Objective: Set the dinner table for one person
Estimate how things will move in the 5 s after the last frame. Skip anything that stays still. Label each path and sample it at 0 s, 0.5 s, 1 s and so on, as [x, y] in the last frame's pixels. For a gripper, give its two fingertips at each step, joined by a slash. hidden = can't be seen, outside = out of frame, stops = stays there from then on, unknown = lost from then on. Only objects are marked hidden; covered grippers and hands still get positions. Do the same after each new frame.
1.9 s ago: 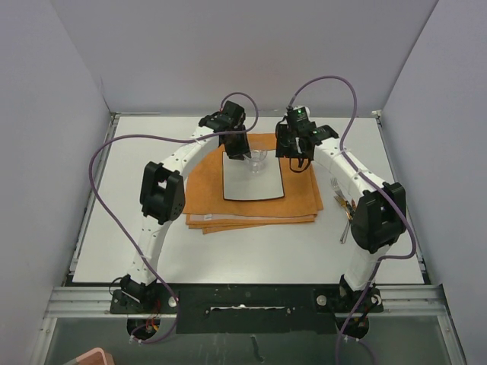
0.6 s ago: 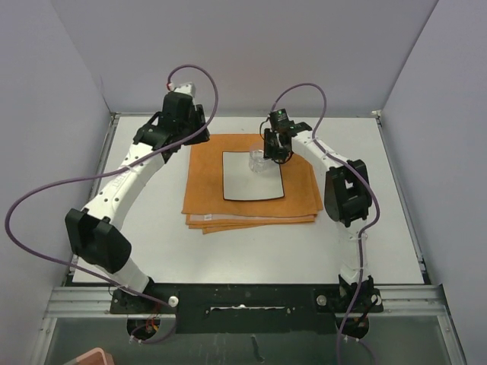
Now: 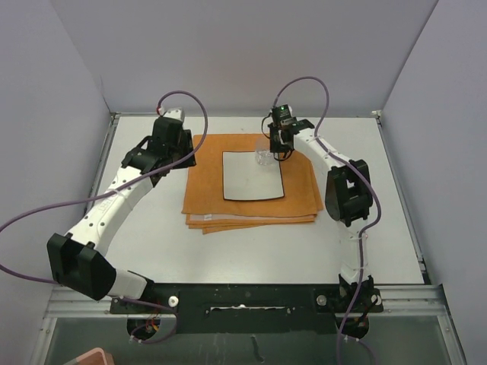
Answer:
clear drinking glass: [263, 152] [275, 142] [287, 131] [287, 134] stops
robot's left gripper: [183, 159]/[193, 158] [183, 167]/[193, 166] [184, 170]/[194, 169] [183, 170]/[193, 169] [183, 170]/[193, 169] [183, 173]/[194, 173] [184, 179]/[194, 178] [204, 178]/[214, 178] [224, 175]/[234, 177] [225, 175]/[235, 176] [224, 179]/[234, 181]
robot's right gripper: [274, 150]/[277, 150] [308, 126]/[311, 126] [299, 132]/[302, 132] [297, 141]/[300, 141] [295, 138]/[297, 138] [284, 137]/[308, 139] [285, 125]/[310, 127] [320, 147]/[322, 148] [328, 188]/[348, 190] [331, 203]/[352, 214] [334, 201]/[345, 221]

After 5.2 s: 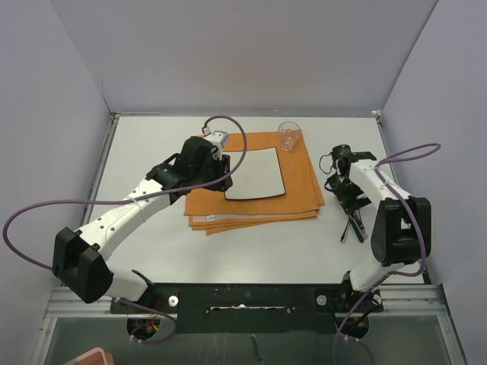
gold fork with dark handle: [349, 219] [349, 219] [349, 219] [349, 219] [349, 219] [351, 218] [355, 216] [357, 214] [341, 202] [331, 188] [325, 169]
silver fork: [346, 203] [346, 203] [346, 203] [346, 203] [346, 203] [348, 202] [351, 200] [352, 199] [340, 186] [332, 174] [325, 155]
spoon with gold bowl: [361, 217] [361, 217] [361, 217] [361, 217] [361, 217] [361, 216] [360, 212] [360, 210] [344, 195] [333, 182] [327, 163]
silver table knife: [351, 220] [351, 220] [351, 220] [351, 220] [351, 220] [352, 221] [356, 225] [358, 227] [343, 223] [335, 221] [335, 221]
robot's left gripper: [222, 181]/[231, 183] [216, 185]/[227, 187] [207, 176]/[218, 178] [211, 176]/[222, 177] [211, 176]/[223, 178] [210, 176]/[222, 177] [208, 175]/[219, 177] [204, 174]/[216, 175] [203, 173]/[215, 175] [201, 176]/[213, 177] [199, 176]/[211, 178]
robot's right gripper: [336, 193]/[348, 213] [317, 163]/[343, 158] [334, 185]/[357, 175] [344, 206]/[370, 199] [339, 217]/[363, 207] [344, 214]/[368, 205] [348, 207]/[365, 202] [359, 207]/[363, 205] [346, 198]/[351, 197] [331, 177]/[335, 176] [324, 159]/[329, 158]

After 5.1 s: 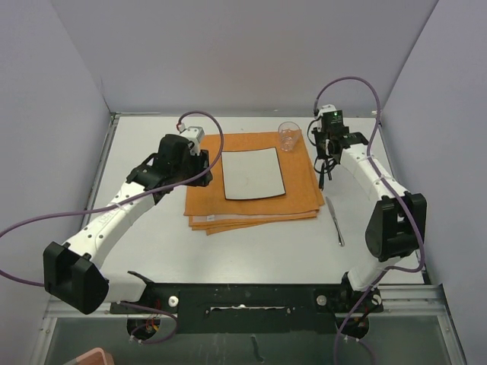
gold fork with dark handle: [323, 165] [285, 166] [263, 179] [252, 182] [253, 177] [255, 185] [252, 187] stops
silver fork: [324, 151] [286, 153] [263, 163] [251, 168] [252, 164] [253, 172] [252, 174] stops
spoon with gold bowl: [326, 159] [288, 160] [266, 172] [255, 181] [256, 176] [257, 184] [256, 187] stops
robot's left gripper: [199, 176]/[211, 177] [197, 172]/[209, 174] [195, 173]/[207, 175] [197, 169]/[209, 171] [197, 164]/[210, 166] [196, 167]/[208, 169] [195, 168]/[208, 170] [215, 164]/[226, 166] [239, 180]/[248, 180] [244, 186]/[253, 185] [245, 187]/[254, 186]
robot's right gripper: [322, 153]/[327, 152] [283, 155]/[287, 154] [259, 167]/[263, 165] [248, 169]/[251, 167] [251, 167]/[254, 165] [250, 178]/[259, 174] [243, 182]/[260, 172] [261, 131]/[283, 123] [291, 134]/[312, 129] [293, 137]/[314, 133] [295, 137]/[317, 133]

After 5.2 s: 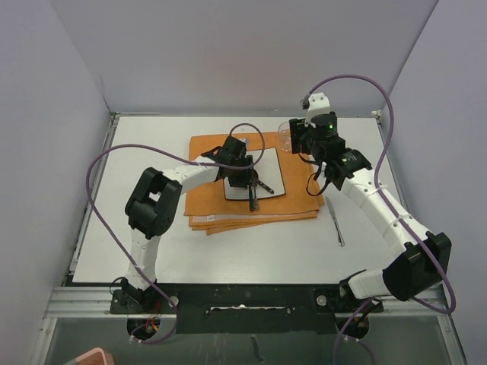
gold fork with dark handle: [250, 189] [250, 189] [237, 179] [215, 171] [203, 181] [209, 179] stops
robot's left gripper: [247, 187]/[255, 186] [253, 186]/[254, 186] [246, 174]/[247, 174] [206, 169]/[207, 169] [202, 179]/[204, 178] [209, 174]/[211, 174] [211, 176]/[212, 176] [208, 178]/[216, 177] [194, 141]/[206, 140] [182, 152]/[194, 150] [183, 156]/[195, 154]
robot's right gripper: [297, 137]/[318, 133] [297, 138]/[319, 134] [297, 138]/[318, 134] [296, 140]/[317, 135] [295, 140]/[317, 136] [294, 142]/[315, 138] [294, 143]/[314, 139] [294, 143]/[314, 139] [282, 153]/[301, 147] [269, 181]/[284, 174] [263, 191]/[277, 184]

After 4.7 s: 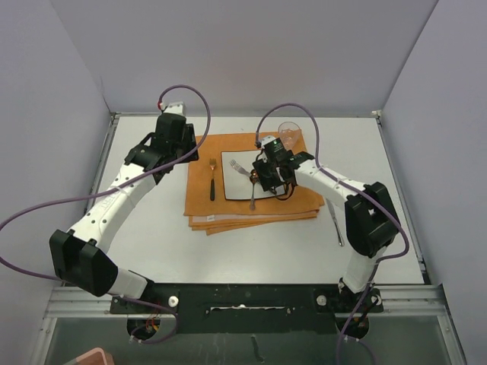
silver fork: [253, 176] [253, 176] [253, 176] [258, 175] [262, 160] [278, 141] [317, 117] [326, 116] [329, 118] [328, 124] [327, 127]
spoon with gold bowl: [253, 189] [253, 189] [253, 189] [251, 177] [250, 171] stops
robot's left gripper: [183, 152]/[195, 151] [184, 158]/[196, 156] [184, 159]/[196, 158] [185, 161]/[196, 159] [185, 164]/[197, 162] [225, 164]/[234, 168] [243, 169]/[248, 176] [243, 170]/[249, 177] [253, 172]/[256, 180] [252, 167]/[254, 175] [251, 166]/[253, 175]
robot's right gripper: [265, 186]/[280, 179] [261, 191]/[275, 184] [259, 191]/[273, 185] [265, 188]/[268, 187] [269, 178]/[272, 176] [280, 160]/[284, 158] [314, 139]/[318, 139] [324, 140]/[329, 140] [328, 142]/[332, 142] [327, 147]/[331, 147] [326, 150]/[330, 150]

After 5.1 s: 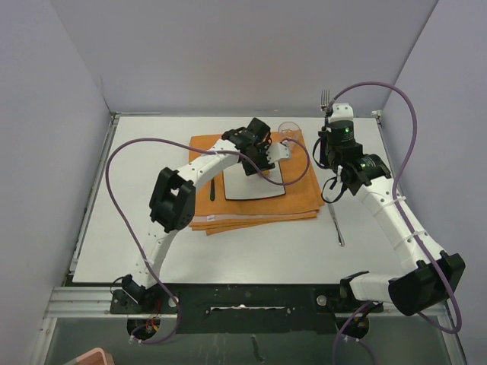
silver fork: [326, 127] [324, 129] [322, 131] [320, 131] [321, 130] [324, 125] [335, 110] [342, 107] [343, 113] stops
spoon with gold bowl: [251, 169] [251, 168] [251, 168] [251, 167] [252, 164] [253, 146] [266, 163] [296, 165] [293, 176] [292, 174] [295, 169]
robot's left gripper: [252, 164]/[254, 173] [245, 152]/[247, 161] [247, 162]/[249, 170] [251, 167]/[252, 168] [251, 169]/[251, 170] [251, 145]/[252, 146] [269, 162]/[270, 162] [297, 167]/[299, 167] [295, 176]/[296, 176] [293, 164]/[294, 164] [295, 166]/[296, 166]
robot's right gripper: [326, 150]/[330, 150] [324, 151]/[328, 151] [321, 153]/[325, 152] [320, 153]/[324, 153] [321, 152]/[325, 152] [321, 145]/[325, 145] [332, 133]/[336, 133] [338, 133]/[343, 133] [340, 137]/[345, 137] [339, 140]/[343, 140] [338, 141]/[343, 141]

